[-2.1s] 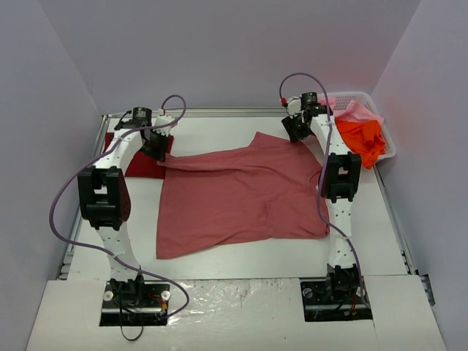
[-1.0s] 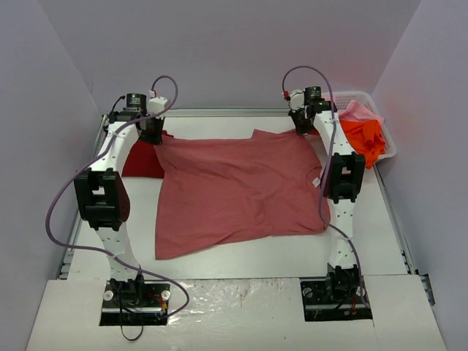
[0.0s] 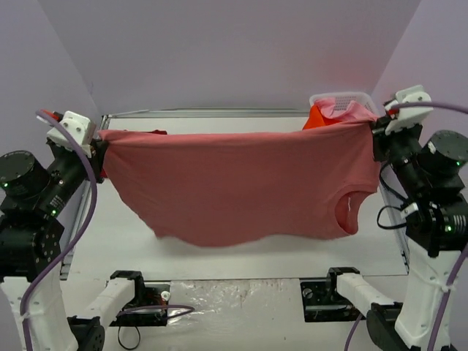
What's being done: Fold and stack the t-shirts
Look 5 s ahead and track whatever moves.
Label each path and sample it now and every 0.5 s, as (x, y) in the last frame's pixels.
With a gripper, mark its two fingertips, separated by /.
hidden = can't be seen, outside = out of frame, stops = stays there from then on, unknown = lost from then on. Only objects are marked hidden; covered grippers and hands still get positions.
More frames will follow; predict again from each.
dusty rose t-shirt: (244, 181) (241, 146) (238, 111) (238, 145) (238, 180) (241, 191) (245, 183) (249, 174) (250, 172) (250, 172) (250, 176)
robot's left gripper: (109, 134)/(109, 134) (145, 125)/(145, 125) (140, 81)/(140, 81) (133, 144)/(133, 144) (106, 130)/(106, 130) (159, 113)/(159, 113) (163, 137)/(177, 144) (167, 185)/(173, 191) (171, 185)/(171, 185) (174, 190)/(174, 191) (171, 202)/(171, 202)
robot's right gripper: (370, 122)/(370, 122) (328, 111)/(328, 111) (340, 66)/(340, 66) (352, 125)/(352, 125) (377, 113)/(377, 113) (330, 109)/(333, 108) (317, 133)/(340, 125) (319, 166)/(319, 166) (304, 193)/(304, 193) (300, 196)/(300, 196) (304, 204)/(304, 204)

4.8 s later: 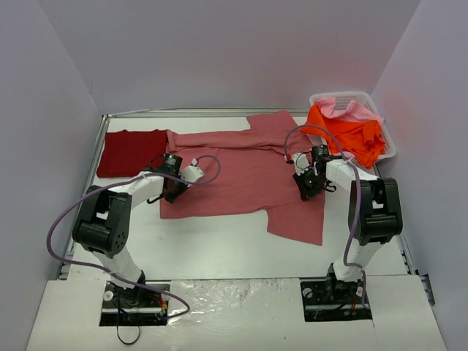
dusty rose t-shirt: (250, 174) (251, 179) (250, 181) (250, 181) (250, 181) (250, 181) (250, 181) (252, 181) (256, 180) stops
robot's left gripper: (171, 198)/(171, 198) (170, 207)/(170, 207) (164, 206)/(166, 209) (166, 213)/(167, 219) (158, 219)/(158, 226) (161, 221)/(161, 231) (162, 222)/(162, 222) (171, 216)/(171, 216) (163, 193)/(163, 193) (170, 182)/(170, 182) (170, 183)/(170, 183)
robot's right gripper: (302, 200)/(302, 200) (306, 210)/(306, 210) (310, 209)/(311, 209) (308, 192)/(314, 188) (307, 193)/(314, 189) (306, 196)/(314, 191) (306, 196)/(314, 192) (315, 202)/(319, 198) (321, 218)/(325, 211) (305, 225)/(305, 214) (294, 232)/(293, 221)

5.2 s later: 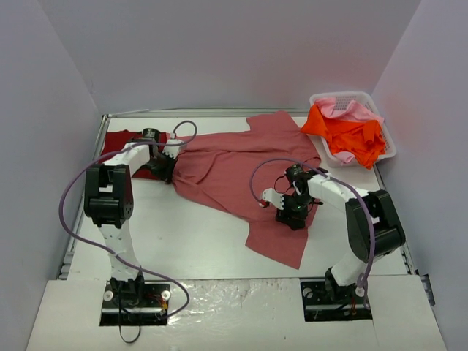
robot's left gripper: (169, 183)/(169, 183) (168, 184)/(168, 184) (167, 184)/(167, 184) (165, 185)/(165, 185) (165, 185)/(165, 185) (164, 186)/(164, 186) (164, 186)/(164, 186) (164, 186)/(164, 186) (163, 186)/(164, 186) (163, 186)/(163, 186) (161, 190)/(161, 190)
robot's right gripper: (293, 229)/(293, 219) (291, 213)/(292, 203) (299, 213)/(300, 200) (305, 236)/(304, 224) (293, 245)/(291, 233) (286, 246)/(285, 234) (287, 249)/(286, 235) (288, 257)/(287, 243) (286, 254)/(286, 248) (285, 249)/(285, 249) (285, 249)/(285, 249)

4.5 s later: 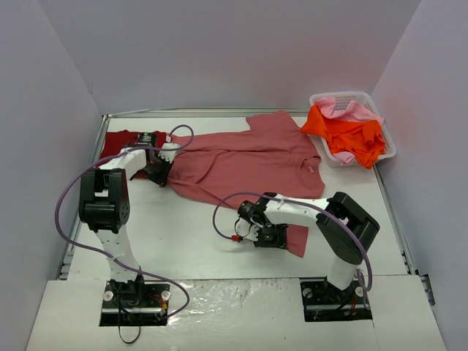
dusty rose t-shirt: (257, 175) (255, 176) (252, 177) (248, 179) (248, 175) (248, 170) stops
robot's left gripper: (163, 186)/(163, 186) (161, 190)/(161, 190) (157, 203)/(157, 203) (152, 212)/(152, 212) (152, 198)/(152, 198) (157, 192)/(157, 192) (160, 185)/(160, 185) (161, 183)/(162, 184) (158, 170)/(160, 173) (150, 175)/(156, 183) (152, 196)/(156, 204)
robot's right gripper: (285, 249)/(285, 249) (285, 249)/(285, 249) (295, 247)/(295, 247) (302, 238)/(302, 238) (301, 209)/(301, 209) (298, 183)/(298, 183) (296, 177)/(296, 177) (295, 178)/(297, 174) (297, 176)/(305, 166) (297, 175)/(314, 161) (301, 186)/(318, 171)

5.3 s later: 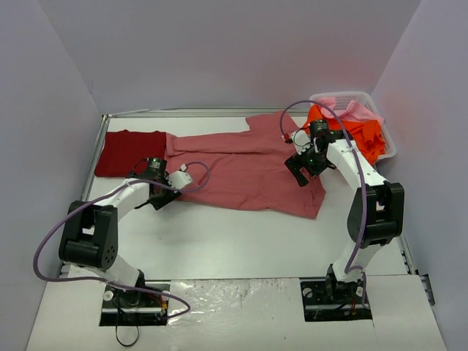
dusty rose t-shirt: (247, 167) (247, 167) (247, 167) (247, 167) (247, 168) (246, 173) (244, 182) (244, 192) (244, 198) stops
robot's left gripper: (155, 196)/(160, 204) (163, 199)/(163, 199) (162, 201)/(162, 201) (163, 201)/(163, 201) (163, 202)/(163, 202) (153, 205)/(153, 205) (150, 219)/(150, 219) (147, 233)/(147, 233) (145, 230)/(146, 233) (152, 201)/(153, 204) (168, 167)/(170, 170)
robot's right gripper: (300, 186)/(317, 172) (305, 200)/(321, 186) (314, 214)/(321, 207) (311, 219)/(315, 215) (313, 218)/(313, 218) (329, 217)/(329, 217) (333, 225)/(333, 225) (338, 232)/(338, 232) (337, 236)/(347, 222) (334, 195)/(345, 181) (307, 170)/(315, 160)

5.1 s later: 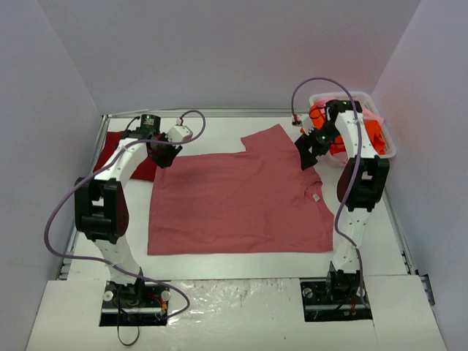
robot's left gripper: (167, 162)/(169, 165) (162, 159)/(164, 161) (161, 158)/(163, 160) (159, 150)/(162, 152) (160, 154)/(164, 157) (162, 157)/(162, 157) (157, 151)/(157, 151) (159, 153)/(159, 153) (160, 154)/(160, 154) stops
robot's right gripper: (302, 169)/(311, 158) (297, 172)/(304, 162) (294, 176)/(302, 167) (295, 179)/(303, 168) (295, 181)/(303, 171) (295, 182)/(303, 172) (295, 168)/(303, 157) (280, 147)/(292, 138) (273, 121)/(288, 115) (270, 126)/(284, 123) (272, 126)/(282, 126)

